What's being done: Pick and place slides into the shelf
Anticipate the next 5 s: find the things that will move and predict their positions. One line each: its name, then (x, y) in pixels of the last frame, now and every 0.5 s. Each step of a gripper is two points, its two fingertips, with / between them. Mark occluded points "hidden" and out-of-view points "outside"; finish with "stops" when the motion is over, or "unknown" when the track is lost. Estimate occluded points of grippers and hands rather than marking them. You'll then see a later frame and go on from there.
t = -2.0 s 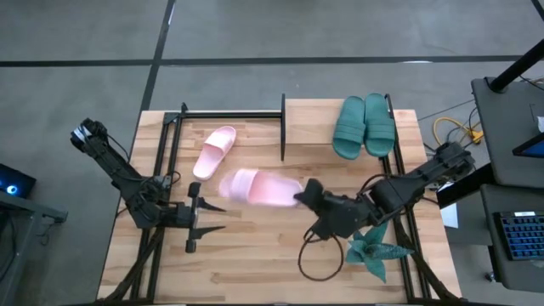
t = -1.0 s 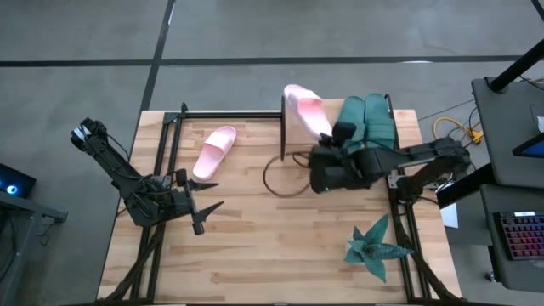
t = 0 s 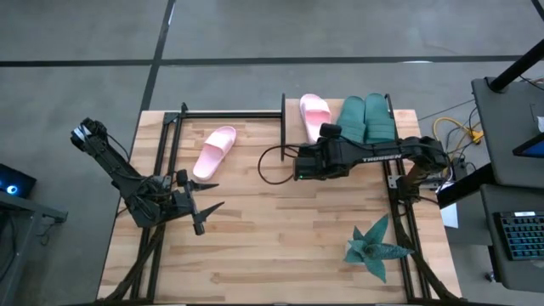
robot's right gripper: (319, 146)/(320, 142) (319, 152)/(321, 140) (336, 150)/(337, 138) (350, 154)/(350, 145) (352, 144)/(352, 136) (355, 140)/(355, 134) (359, 139)/(358, 138) (361, 140)/(360, 137) (361, 143)/(360, 134) (355, 146)/(356, 135) (318, 144)/(318, 133)

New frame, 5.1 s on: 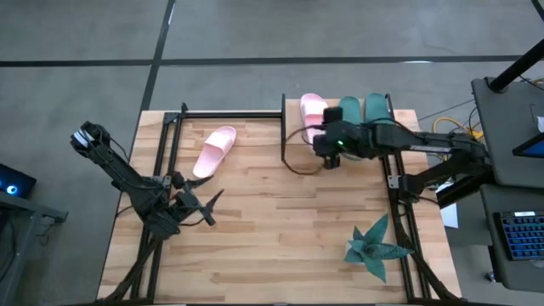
robot's right gripper: (315, 140)/(315, 129) (314, 118)/(313, 108) (317, 111)/(316, 109) (325, 109)/(325, 108) (328, 112)/(328, 111) (329, 111)/(330, 100) (326, 106)/(331, 94) (324, 130)/(324, 117) (317, 118)/(317, 106) (322, 112)/(323, 102) (325, 109)/(325, 108)

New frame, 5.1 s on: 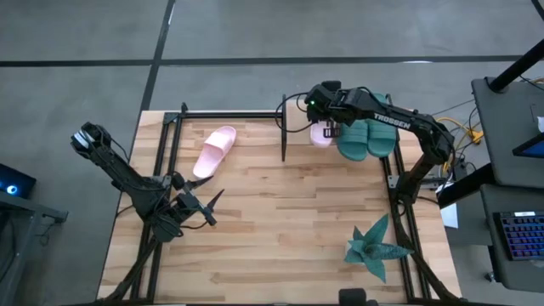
robot's left gripper: (214, 177)/(223, 189) (214, 177)/(223, 189) (214, 177)/(223, 189) (214, 177)/(223, 189) (214, 177)/(223, 189) (214, 177)/(223, 189) (214, 178)/(224, 190) (224, 165)/(233, 178) (225, 153)/(230, 164) (218, 146)/(221, 157) (210, 137)/(212, 148)
robot's right gripper: (326, 109)/(326, 109) (327, 112)/(327, 112) (327, 112)/(327, 112) (329, 116)/(329, 110) (335, 104)/(340, 94) (329, 150)/(332, 138) (316, 199)/(317, 187) (318, 193)/(320, 181) stops

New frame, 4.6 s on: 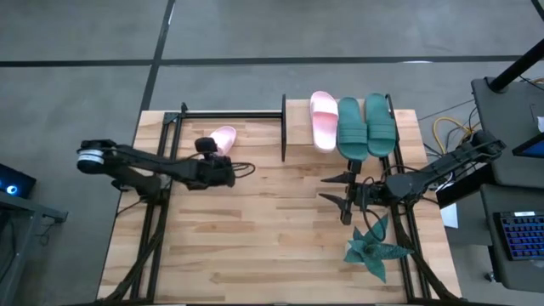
pink slide sandal: (214, 152) (214, 152) (214, 152) (232, 139) (254, 124) (273, 115) (290, 111) (299, 108) stops
robot's left gripper: (217, 144)/(219, 154) (209, 137)/(211, 148) (216, 134)/(217, 144) (218, 134)/(218, 134) (233, 104)/(233, 104) (281, 95)/(281, 95) (296, 94)/(296, 94) (291, 93)/(291, 93) (290, 96)/(290, 96) (293, 97)/(295, 101) (293, 98)/(298, 110)
robot's right gripper: (319, 194)/(320, 182) (319, 194)/(320, 182) (319, 194)/(320, 183) (319, 193)/(320, 183) (322, 191)/(323, 182) (331, 187)/(332, 178) (336, 185)/(337, 176) stops

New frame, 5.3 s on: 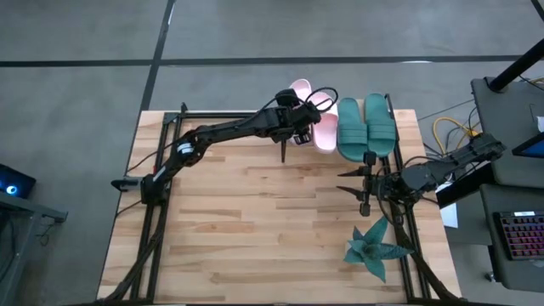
robot's left gripper: (296, 103)/(301, 116) (303, 106)/(307, 116) (301, 88)/(301, 88) (305, 90)/(305, 91) (303, 95)/(303, 95) (299, 98)/(300, 98) (304, 100)/(304, 101) (316, 118)/(316, 118) (318, 171)/(318, 180) (296, 174)/(296, 183) (233, 159)/(234, 167)

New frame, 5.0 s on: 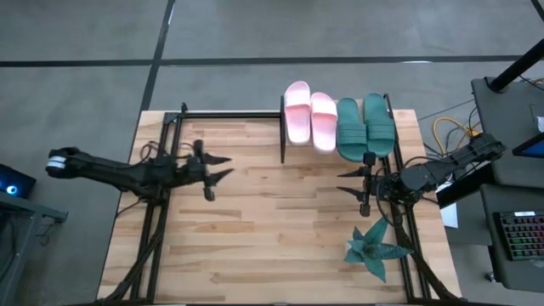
robot's left gripper: (233, 159)/(234, 167) (214, 159)/(216, 167) (213, 166)/(214, 173) (214, 169)/(214, 170) (216, 170)/(217, 171) (217, 170)/(217, 172) (217, 171)/(217, 173) (218, 180)/(218, 181) stops
robot's right gripper: (336, 186)/(337, 177) (336, 186)/(337, 177) (336, 186)/(337, 177) (335, 194)/(334, 186) (344, 194)/(344, 194) (339, 169)/(339, 169) (349, 182)/(349, 182) (346, 187)/(346, 187) stops

